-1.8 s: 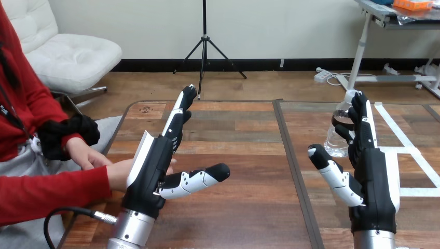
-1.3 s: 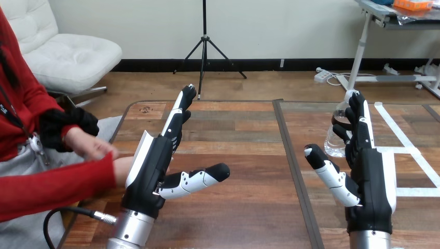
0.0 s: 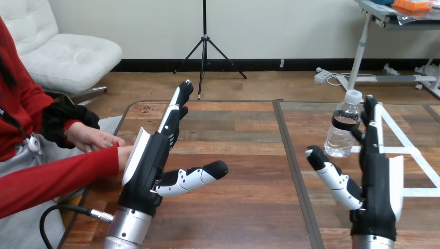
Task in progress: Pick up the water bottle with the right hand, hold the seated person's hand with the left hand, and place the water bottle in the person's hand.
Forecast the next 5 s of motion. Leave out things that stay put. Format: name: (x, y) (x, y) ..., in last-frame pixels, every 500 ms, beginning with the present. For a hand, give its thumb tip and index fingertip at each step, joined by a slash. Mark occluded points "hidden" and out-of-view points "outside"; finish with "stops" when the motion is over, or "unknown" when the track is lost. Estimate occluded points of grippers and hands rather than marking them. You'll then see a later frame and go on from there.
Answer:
left robot hand: (224, 169)/(188, 83) (219, 166)/(184, 82) (216, 164)/(180, 80) (213, 163)/(176, 79) (214, 163)/(177, 77) (221, 162)/(184, 76) (221, 159)/(185, 76) (220, 156)/(183, 75) (219, 157)/(185, 74) stops
right robot hand: (311, 151)/(370, 98) (321, 146)/(386, 97) (327, 140)/(395, 96) (327, 134)/(393, 94) (327, 127)/(390, 92) (329, 118)/(388, 91) (322, 111)/(380, 85) (321, 107)/(377, 82) (322, 108)/(378, 84) (323, 110)/(380, 89) (324, 112)/(380, 93)
human hand with black scrunchie: (124, 143)/(113, 148) (119, 145)/(107, 150) (115, 147)/(103, 152) (114, 149)/(104, 153) (120, 145)/(115, 150) (137, 133)/(142, 141) (166, 123)/(168, 131) (179, 122)/(180, 130) stops
human hand with ring: (154, 148)/(157, 160) (149, 152)/(152, 164) (144, 154)/(147, 167) (140, 155)/(144, 168) (144, 157)/(146, 170) (159, 162)/(158, 176) (162, 172)/(165, 183) (164, 176)/(168, 184) stops

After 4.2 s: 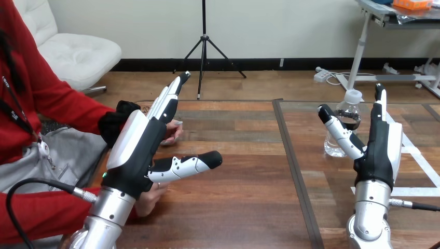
left robot hand: (219, 158)/(187, 74) (219, 158)/(187, 73) (219, 159)/(188, 73) (219, 159)/(188, 73) (218, 165)/(191, 79) (220, 167)/(191, 79) (220, 171)/(190, 83) (220, 175)/(189, 87) (220, 178)/(189, 91) (222, 179)/(190, 90) (224, 181)/(191, 92)
right robot hand: (322, 109)/(380, 86) (324, 111)/(380, 90) (325, 113)/(380, 95) (326, 114)/(381, 99) (328, 119)/(382, 107) (331, 120)/(383, 114) (333, 118)/(384, 116) (333, 118)/(383, 117) (331, 122)/(380, 120) (335, 117)/(384, 118) (335, 113)/(384, 111)

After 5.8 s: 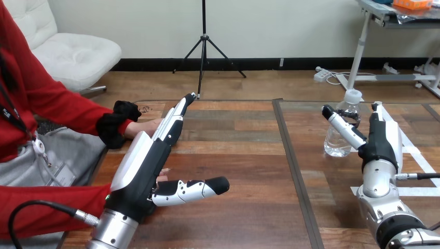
clear water bottle with black band: (343, 125) (343, 125) (343, 125) (339, 125) (334, 124) (328, 123) stops
left robot hand: (226, 184)/(194, 95) (230, 186)/(197, 94) (234, 191)/(201, 98) (239, 196)/(206, 100) (245, 200)/(213, 100) (250, 204)/(218, 100) (251, 204)/(220, 100) (254, 205)/(222, 100) (256, 206)/(224, 99) stops
right robot hand: (326, 109)/(375, 105) (321, 107)/(371, 101) (318, 106)/(370, 98) (318, 109)/(367, 98) (319, 114)/(360, 101) (319, 118)/(354, 103) (321, 116)/(354, 105) (325, 113)/(354, 106) (326, 112)/(354, 106) (322, 114)/(352, 104) (316, 114)/(354, 99)

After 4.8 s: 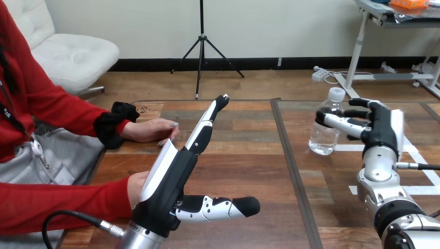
left robot hand: (256, 205)/(226, 97) (257, 205)/(227, 96) (257, 204)/(227, 96) (257, 204)/(227, 96) (258, 204)/(227, 96) (259, 205)/(228, 96) (261, 206)/(229, 97) (263, 209)/(230, 99) (263, 215)/(230, 107) (265, 219)/(231, 107) (270, 225)/(234, 108)
right robot hand: (318, 116)/(350, 102) (313, 109)/(359, 94) (308, 103)/(361, 84) (304, 97)/(358, 72) (299, 94)/(354, 64) (299, 89)/(352, 55) (300, 86)/(351, 47) (300, 87)/(349, 41) (298, 102)/(338, 51) (301, 118)/(330, 72) (304, 118)/(328, 79)

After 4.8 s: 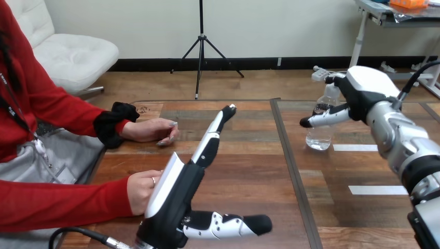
clear water bottle with black band: (323, 119) (325, 123) (325, 132) (319, 134) (312, 136) stops
left robot hand: (269, 224)/(233, 107) (272, 228)/(237, 108) (273, 229)/(237, 108) (274, 229)/(238, 107) (275, 228)/(239, 106) (276, 223)/(243, 99) (277, 219)/(245, 94) (276, 218)/(245, 94) (277, 221)/(246, 98) (275, 220)/(247, 102) (274, 203)/(249, 87)
right robot hand: (302, 122)/(327, 79) (306, 112)/(330, 79) (305, 103)/(329, 84) (300, 102)/(323, 89) (295, 103)/(317, 93) (291, 105)/(311, 93) (287, 103)/(307, 89) (284, 94)/(309, 84) (282, 100)/(308, 90) (281, 113)/(305, 102) (300, 74)/(312, 45)

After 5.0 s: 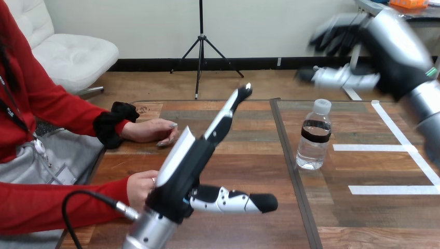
left robot hand: (274, 203)/(249, 87) (276, 200)/(253, 76) (270, 202)/(248, 79) (266, 206)/(244, 86) (263, 210)/(240, 92) (263, 213)/(239, 94) (260, 218)/(237, 99) (257, 222)/(235, 104) (255, 227)/(233, 108) (254, 231)/(232, 110) (254, 235)/(230, 112)
right robot hand: (300, 74)/(312, 45) (320, 43)/(349, 2) (322, 61)/(355, 1) (319, 70)/(360, 11) (315, 78)/(361, 21) (306, 86)/(350, 35) (299, 96)/(343, 50) (292, 106)/(336, 66) (287, 112)/(331, 76) (286, 114)/(330, 80) (286, 116)/(329, 83)
human hand with black scrunchie: (176, 125)/(176, 133) (176, 125)/(176, 133) (175, 125)/(175, 133) (175, 125)/(175, 133) (173, 121)/(174, 130) (165, 107)/(170, 120) outside outside outside outside outside

